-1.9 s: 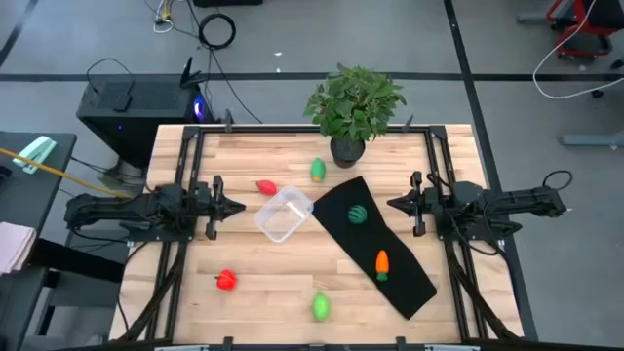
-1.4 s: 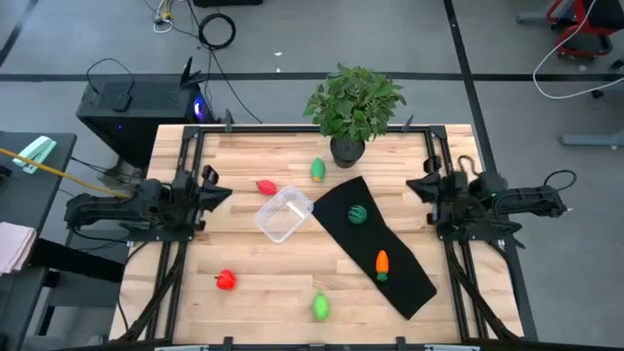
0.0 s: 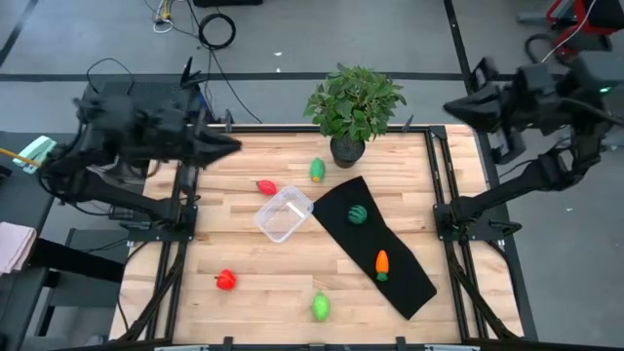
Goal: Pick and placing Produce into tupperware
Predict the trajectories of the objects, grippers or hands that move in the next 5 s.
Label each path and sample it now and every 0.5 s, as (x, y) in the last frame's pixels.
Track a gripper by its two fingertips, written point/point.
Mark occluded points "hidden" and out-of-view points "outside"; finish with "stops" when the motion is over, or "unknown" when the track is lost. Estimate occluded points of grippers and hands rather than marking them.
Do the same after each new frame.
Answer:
robot's left gripper: (243, 146)/(243, 150) (251, 169)/(250, 172) (253, 174)/(253, 177) (247, 164)/(250, 175) (257, 175)/(249, 196) (268, 175)/(265, 191) (274, 176)/(270, 186) (264, 180)/(262, 188) (268, 174)/(262, 184) (268, 174)/(263, 184) (269, 175)/(262, 189)
robot's right gripper: (436, 111)/(436, 111) (406, 156)/(406, 155) (393, 166)/(392, 165) (386, 167)/(383, 161) (388, 170)/(384, 158) (389, 186)/(384, 175) (382, 182)/(379, 172) (362, 178)/(359, 168) (352, 182)/(350, 172) stops

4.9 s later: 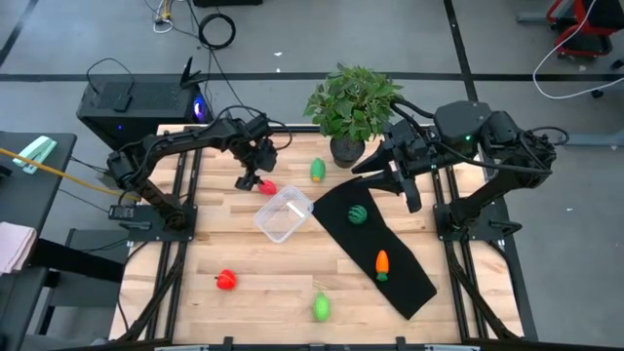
robot's left gripper: (270, 172)/(264, 185) (270, 175)/(264, 191) (269, 182)/(262, 197) (275, 182)/(270, 197) (271, 185)/(267, 198) (271, 186)/(267, 197) (271, 186)/(268, 196) (272, 186)/(269, 195) (279, 179)/(276, 188) (266, 172)/(262, 180) (273, 161)/(264, 176)
robot's right gripper: (355, 183)/(352, 172) (355, 183)/(352, 171) (354, 182)/(352, 170) (354, 181)/(351, 169) (354, 181)/(351, 169) (354, 181)/(351, 169) (357, 187)/(355, 175) (364, 190)/(362, 177) stops

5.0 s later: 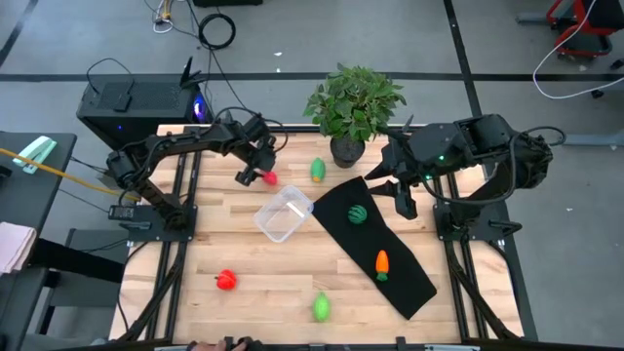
pinkish-red toy strawberry: (268, 177) (269, 176) (269, 180) (269, 181) (274, 165) (279, 174) (285, 183) (290, 196) (287, 201) (283, 208) (279, 216)
robot's left gripper: (273, 161)/(264, 176) (274, 164)/(263, 179) (275, 175)/(264, 189) (272, 176)/(265, 186) (280, 160)/(274, 172) (282, 155)/(277, 167) (290, 171)/(285, 185) (292, 191)/(288, 205) (286, 200)/(282, 213) (283, 202)/(280, 217) (287, 202)/(284, 219)
robot's right gripper: (366, 192)/(366, 179) (362, 190)/(362, 178) (362, 190)/(361, 177) (361, 189)/(361, 177) (361, 189)/(361, 177) (362, 190)/(361, 177) (368, 188)/(367, 175) (373, 195)/(371, 181) (375, 202)/(373, 188) stops

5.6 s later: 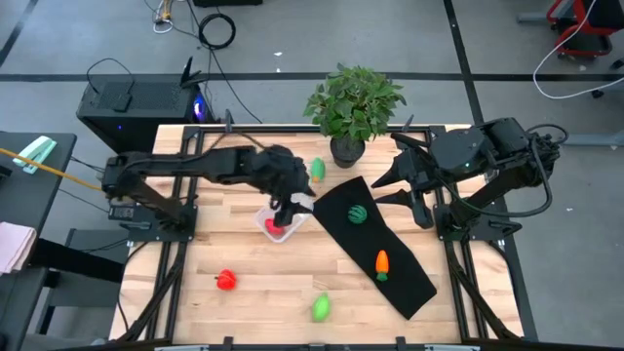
robot's left gripper: (315, 197)/(312, 213) (333, 215)/(328, 232) (334, 223)/(329, 239) (334, 218)/(332, 233) (284, 210)/(283, 221) (254, 191)/(255, 200) (229, 187)/(229, 191) (233, 216)/(232, 219) (212, 213)/(212, 213) (213, 215)/(213, 215) (209, 225)/(209, 226)
robot's right gripper: (374, 200)/(372, 186) (374, 199)/(373, 186) (374, 199)/(373, 186) (374, 199)/(373, 186) (373, 196)/(373, 183) (372, 194)/(371, 181) (370, 191)/(370, 179) (367, 184)/(369, 172) (357, 171)/(361, 161) (342, 165)/(348, 156) (335, 161)/(341, 152)

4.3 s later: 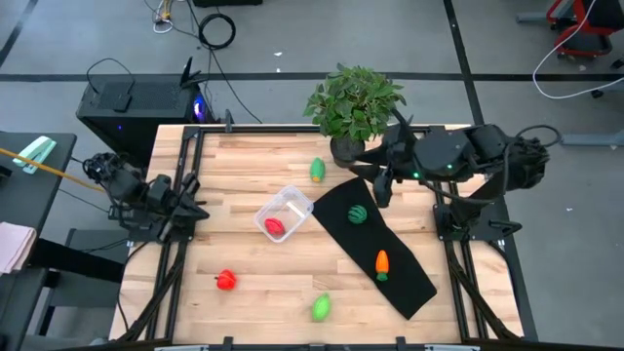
robot's left gripper: (210, 217)/(209, 218) (214, 207)/(214, 208) (216, 254)/(215, 255) (237, 250)/(227, 262) (237, 255)/(220, 271) (232, 270)/(216, 285) (232, 268)/(223, 286) (231, 272)/(223, 290) (232, 271)/(225, 290) (232, 274)/(225, 293) (229, 270)/(224, 289)
robot's right gripper: (349, 167)/(354, 157) (336, 163)/(342, 154) (335, 161)/(341, 152) (335, 167)/(340, 157) (335, 178)/(338, 167) (336, 183)/(339, 171) (338, 192)/(339, 180) (340, 201)/(341, 188) stops

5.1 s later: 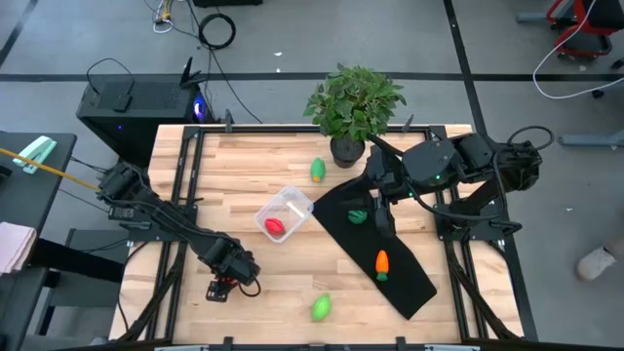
red toy apple: (226, 280) (227, 280) (227, 280) (228, 280) (228, 279) (223, 277) (204, 269) stops
robot's left gripper: (228, 269)/(223, 288) (231, 272)/(226, 290) (232, 272)/(226, 290) (232, 273)/(226, 289) (232, 273)/(227, 289) (231, 272)/(227, 286) (227, 272)/(223, 285) (239, 259)/(234, 274) (215, 252)/(209, 266) (208, 258)/(201, 273) (206, 259)/(199, 273)

